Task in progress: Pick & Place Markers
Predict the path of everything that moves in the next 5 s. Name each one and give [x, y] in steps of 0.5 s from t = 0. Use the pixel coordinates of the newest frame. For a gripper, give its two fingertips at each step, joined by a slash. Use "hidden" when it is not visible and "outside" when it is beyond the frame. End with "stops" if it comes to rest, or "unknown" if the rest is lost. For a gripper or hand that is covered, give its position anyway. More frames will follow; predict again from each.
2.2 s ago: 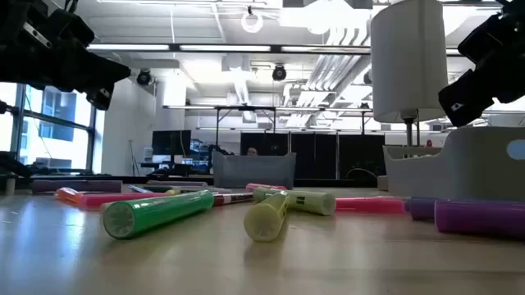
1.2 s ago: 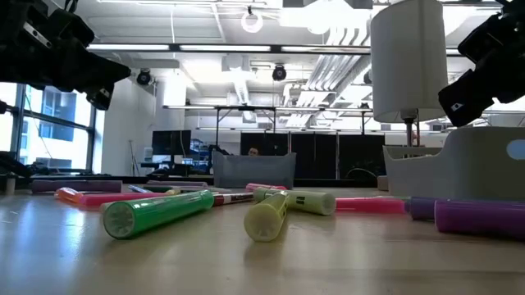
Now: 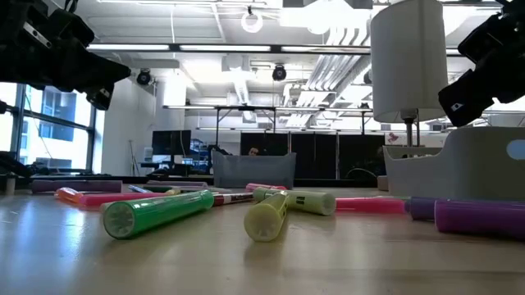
purple marker: [76, 186] [76, 186] [76, 186] [76, 186] [76, 186] [76, 186] [76, 186] [70, 180] [77, 109] hidden hidden
robot's left gripper: [127, 71]/[127, 71] [130, 74]/[130, 74] [143, 73]/[143, 73] [157, 103]/[157, 103] [95, 152]/[95, 155] [88, 175]/[88, 176] [72, 193]/[72, 196] [69, 198]/[69, 199] [82, 115]/[84, 115] outside outside

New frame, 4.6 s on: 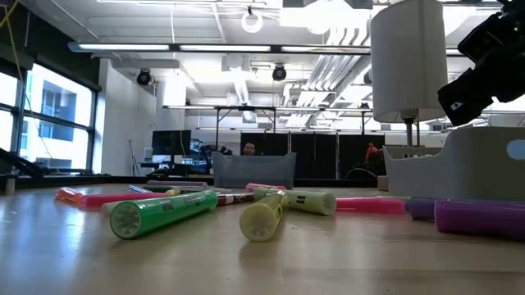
robot's left gripper: outside outside outside outside [42, 17]/[42, 16] [155, 64]/[155, 64] [211, 100]/[211, 100] [217, 106]/[217, 106] [154, 100]/[154, 100] [105, 76]/[105, 76] [80, 73]/[80, 73]
robot's right gripper: [442, 93]/[442, 93] [442, 93]/[442, 93] [442, 93]/[442, 93] [442, 93]/[442, 93] [442, 93]/[442, 93] [442, 93]/[442, 93] [441, 93]/[441, 93] [417, 65]/[417, 65] [344, 40]/[344, 40] [315, 95]/[315, 95] [353, 172]/[353, 172]

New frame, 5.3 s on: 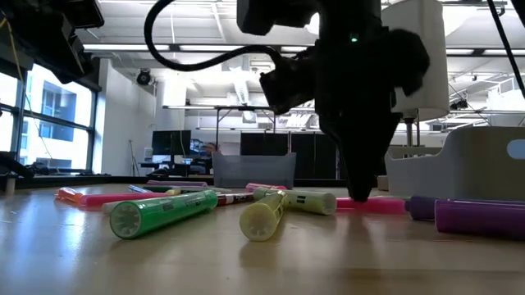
slim pink highlighter: [368, 205] [362, 206] [319, 153] [272, 95] [251, 116] [248, 152] [249, 169] [250, 184] stops
yellow highlighter: [264, 215] [264, 215] [240, 215] [214, 213] [206, 213] stops
pale yellow-green highlighter: [295, 201] [292, 201] [280, 201] [286, 201] [284, 201] [280, 201] [285, 201] [288, 201] [278, 201] [290, 201] [285, 201]
robot's left gripper: [79, 73]/[79, 73] [79, 73]/[79, 73] [84, 75]/[84, 75] [98, 83]/[98, 83] [110, 88]/[110, 88] [111, 88]/[111, 88] [105, 90]/[105, 90] [96, 97]/[96, 89] [90, 109]/[86, 102] [112, 151]/[102, 149] [163, 163]/[147, 164]
robot's right gripper: [358, 200]/[354, 196] [356, 234]/[353, 229] [306, 162]/[307, 163] [269, 87]/[270, 88] [240, 107]/[241, 107] [252, 161]/[254, 161] [255, 127]/[259, 128] [265, 81]/[266, 82] [276, 129]/[276, 129] [329, 131]/[329, 131] [360, 66]/[360, 66]

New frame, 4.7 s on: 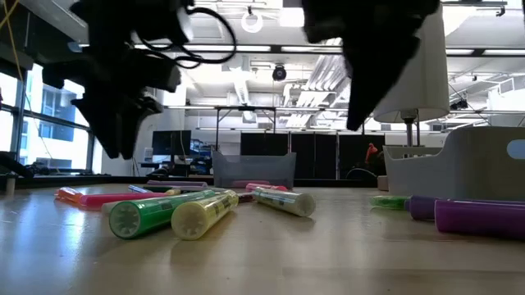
black marker: [146, 193] [143, 192] [137, 192] [137, 179] [217, 108] [309, 50] [345, 47] hidden hidden hidden hidden
robot's left gripper: [131, 158]/[119, 157] [158, 180]/[140, 182] [142, 205]/[130, 207] [149, 190]/[148, 190] [236, 99]/[236, 98] [360, 25]/[361, 23] [418, 62]/[418, 62] [388, 51]/[388, 51] [288, 65]/[288, 65] [215, 84]/[215, 84] [114, 79]/[114, 79]
robot's right gripper: [351, 126]/[351, 126] [372, 45]/[372, 45] [380, 44]/[380, 44] [381, 44]/[381, 44] [432, 45]/[432, 45] [465, 21]/[465, 21] [468, 17]/[468, 17] [476, 16]/[476, 16] [476, 15]/[476, 15] [474, 10]/[474, 10] [375, 23]/[375, 23]

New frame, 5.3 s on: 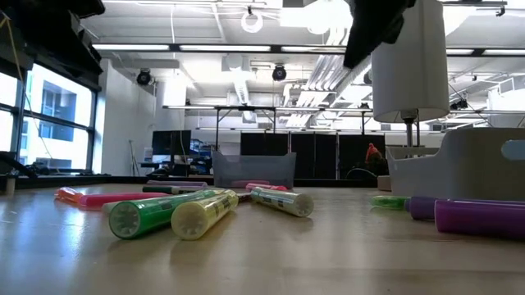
slim light green highlighter: [407, 202] [407, 202] [405, 202] [375, 188] [274, 134] [244, 128] hidden hidden hidden hidden hidden
robot's left gripper: [101, 69]/[101, 69] [91, 57]/[91, 57] [88, 58]/[88, 58] [90, 57]/[90, 57] [110, 61]/[110, 61] [123, 74]/[123, 71] [124, 80]/[126, 74] [117, 82]/[115, 73] [132, 106]/[130, 98] [199, 114]/[194, 115] [271, 129]/[260, 131]
robot's right gripper: [349, 70]/[349, 70] [397, 168]/[394, 166] [387, 209]/[384, 206] [352, 202]/[352, 201] [243, 110]/[244, 110] [236, 124]/[237, 124] [245, 130]/[250, 129] [250, 100]/[255, 103] [284, 107]/[284, 107] [380, 62]/[380, 62] [414, 52]/[414, 52]

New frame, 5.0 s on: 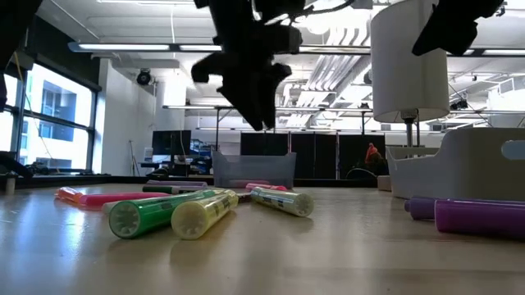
thick pink highlighter: [267, 189] [268, 189] [278, 189] [302, 188] [320, 186] [335, 185] [345, 184] stops
robot's left gripper: [271, 129]/[260, 131] [262, 169]/[251, 171] [263, 191]/[251, 193] [268, 195]/[261, 197] [318, 129]/[317, 130] [305, 122]/[308, 117] [279, 122]/[280, 121] [183, 122]/[183, 122] [104, 103]/[104, 103] [100, 89]/[100, 89] [121, 124]/[118, 116]
robot's right gripper: [414, 52]/[414, 52] [397, 52]/[397, 52] [388, 53]/[388, 53] [394, 52]/[394, 52] [392, 51]/[392, 51] [384, 61]/[384, 61] [388, 62]/[388, 62] [394, 69]/[394, 69] [345, 51]/[345, 51] [278, 70]/[278, 70] [280, 86]/[280, 86]

